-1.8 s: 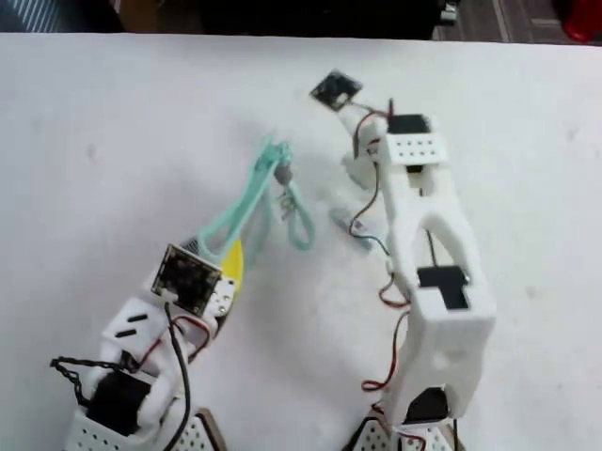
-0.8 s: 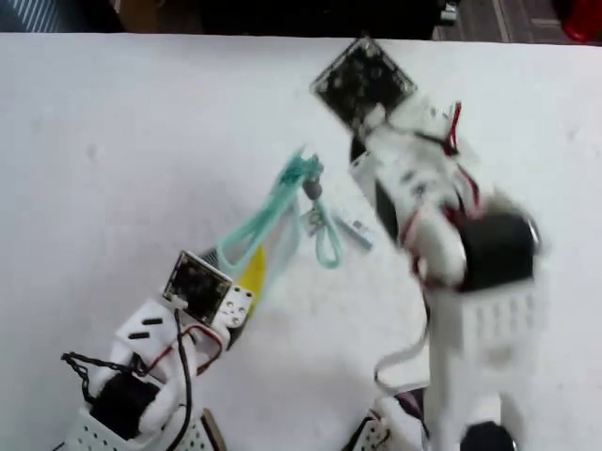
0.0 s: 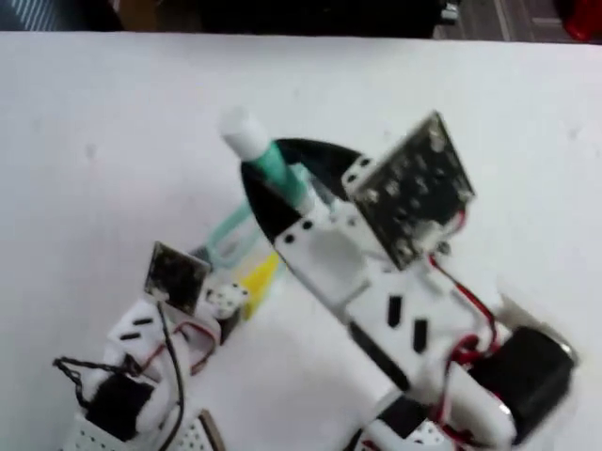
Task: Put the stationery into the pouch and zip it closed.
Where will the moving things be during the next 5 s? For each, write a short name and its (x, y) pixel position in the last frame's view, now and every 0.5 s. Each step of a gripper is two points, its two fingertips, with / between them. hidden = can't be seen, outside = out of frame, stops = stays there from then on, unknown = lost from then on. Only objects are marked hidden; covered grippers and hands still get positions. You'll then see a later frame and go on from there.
translucent pouch with teal zipper: (261, 223) (259, 222) (258, 221) (262, 226) (263, 228) (259, 226) (256, 225) (251, 224) (247, 224) (245, 223) (237, 223)
green and white glue stick: (269, 163) (243, 163) (228, 185) (238, 197) (268, 203) (256, 211) hidden hidden hidden hidden hidden
left gripper: (245, 231)/(278, 252) (243, 231)/(277, 253) (239, 230)/(274, 252) (234, 229)/(271, 250) (230, 227)/(269, 248) (227, 225)/(265, 245) (224, 225)/(262, 244) (223, 226)/(260, 241) (222, 226)/(257, 239) (221, 227)/(257, 240) (212, 227)/(248, 235)
right gripper: (243, 162)/(274, 140) (216, 158)/(245, 140) (203, 181)/(229, 164) (214, 193)/(239, 175) (244, 198)/(271, 182) (235, 208)/(261, 191) (224, 213)/(263, 173) (316, 152)/(376, 115) (401, 119)/(465, 100) (393, 181)/(446, 163) (359, 222)/(397, 204)

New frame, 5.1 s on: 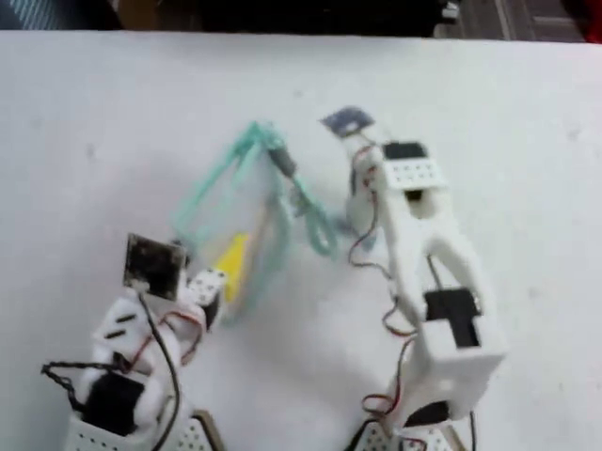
small grey and blue lead case: (353, 229) (353, 229) (353, 229) (354, 229) (357, 228) (365, 229) (373, 232) hidden hidden hidden hidden
left gripper: (210, 227)/(246, 234) (207, 225)/(243, 230) (207, 225)/(243, 230) (208, 225)/(246, 231) (213, 223)/(254, 235) (222, 226)/(263, 239) (221, 227)/(262, 239) (219, 227)/(255, 236) (216, 227)/(249, 234) stops
right gripper: (352, 230)/(388, 212) (341, 232)/(373, 215) (344, 232)/(371, 217) (345, 232)/(369, 217) (349, 231)/(369, 219) (358, 231)/(375, 223) (366, 232)/(384, 226) stops

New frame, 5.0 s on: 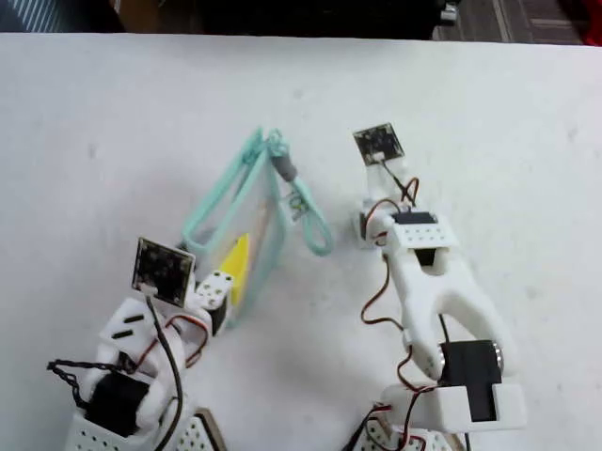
translucent pouch with teal zipper: (237, 223) (243, 223) (250, 221) (253, 220) (255, 221) stops
small grey and blue lead case: hidden hidden (292, 165) (245, 170) (237, 187) hidden hidden hidden hidden hidden hidden
left gripper: (215, 227)/(247, 233) (226, 228)/(266, 242) (233, 231)/(274, 246) (234, 231)/(274, 247) (235, 231)/(274, 248) (234, 231)/(274, 248) (234, 231)/(274, 249) (234, 231)/(275, 250) stops
right gripper: (364, 232)/(382, 225) (349, 188)/(370, 179) (270, 151)/(298, 136) (223, 165)/(252, 148) (219, 186)/(249, 164) (229, 198)/(288, 152) (228, 195)/(296, 144) (226, 190)/(291, 146) (227, 195)/(294, 158) (228, 205)/(300, 173) (229, 214)/(302, 187)

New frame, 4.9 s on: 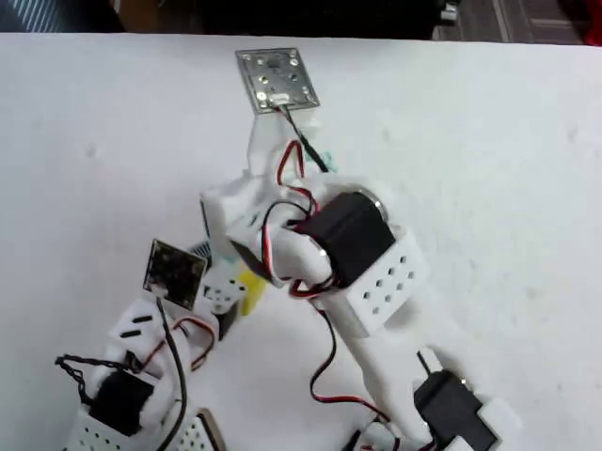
translucent pouch with teal zipper: (258, 222) (258, 221) (260, 216) (264, 211) (282, 191) (287, 199) (273, 221) (285, 234) (287, 245) (280, 249) (264, 239)
left gripper: (237, 231)/(277, 253) (237, 234)/(279, 257) (226, 245)/(275, 270) (215, 248)/(265, 277) (217, 239)/(267, 266) (209, 223)/(259, 246) (205, 231)/(253, 261) (203, 238)/(252, 285) (219, 254)/(261, 304) (234, 261)/(266, 301) (227, 254)/(253, 277)
right gripper: (229, 213)/(305, 185) (230, 219)/(292, 194) (247, 210)/(275, 195) (269, 199)/(282, 185) (283, 191)/(290, 176) (285, 198)/(290, 181) (272, 221)/(276, 203) (286, 232)/(286, 212) (289, 243)/(287, 220) (284, 250)/(282, 224) (273, 248)/(285, 205)

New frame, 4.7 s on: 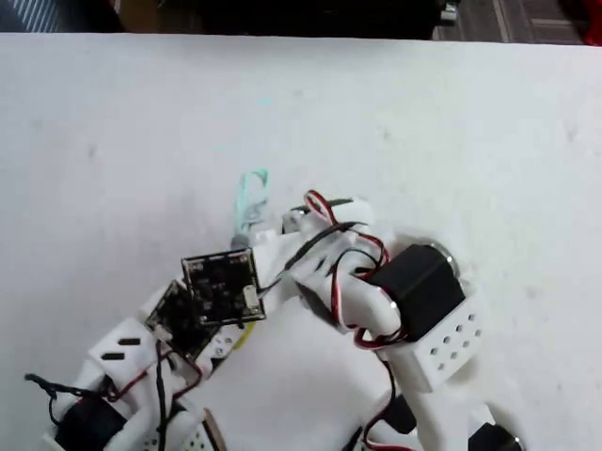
translucent pouch with teal zipper: (277, 250) (255, 231) (233, 212) (245, 233) (254, 249) (254, 246) (259, 241) (273, 215) (249, 208) (246, 200) (248, 197)
left gripper: (237, 260)/(265, 294) (221, 249)/(244, 266) (204, 238)/(223, 239) (240, 245)/(267, 271) (269, 251)/(302, 294) (274, 255)/(303, 287) (270, 253)/(298, 284) (240, 236)/(274, 262) (205, 224)/(241, 250) (207, 224)/(234, 235) (214, 226)/(233, 226)
right gripper: (281, 253)/(280, 225) (267, 245)/(288, 191) (253, 237)/(295, 158) (251, 249)/(289, 190) (257, 259)/(287, 220) (274, 261)/(292, 238) (262, 245)/(274, 230) (218, 191)/(233, 177) (171, 177)/(187, 162) (197, 166)/(214, 152) (250, 162)/(269, 137)

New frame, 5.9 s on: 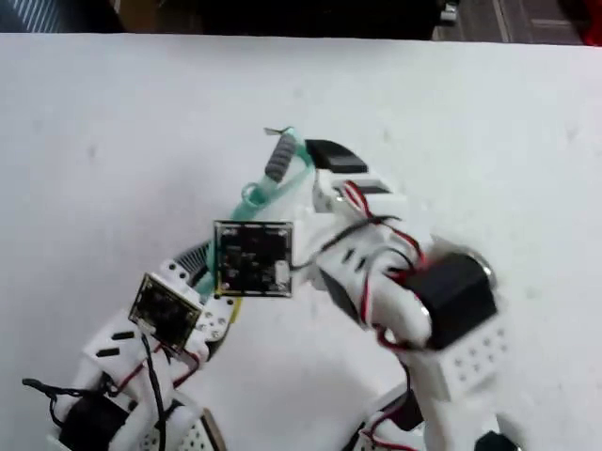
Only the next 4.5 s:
translucent pouch with teal zipper: (262, 216) (250, 214) (254, 216) (261, 228) (263, 230) (264, 228) (267, 229) (270, 230) stops
left gripper: (229, 235)/(245, 242) (227, 234)/(243, 240) (227, 234)/(242, 239) (227, 238)/(263, 259) (232, 241)/(267, 261) (238, 244)/(269, 258) (244, 247)/(276, 261) (248, 248)/(280, 261) (249, 241)/(268, 248) (249, 240)/(266, 245)
right gripper: (279, 223)/(305, 140) (254, 196)/(266, 120) (264, 203)/(273, 156) (274, 218)/(280, 187) (275, 222)/(281, 200) (275, 221)/(282, 201) (278, 221)/(284, 201) (277, 227)/(284, 207) (267, 253)/(277, 230) (282, 293)/(316, 221)

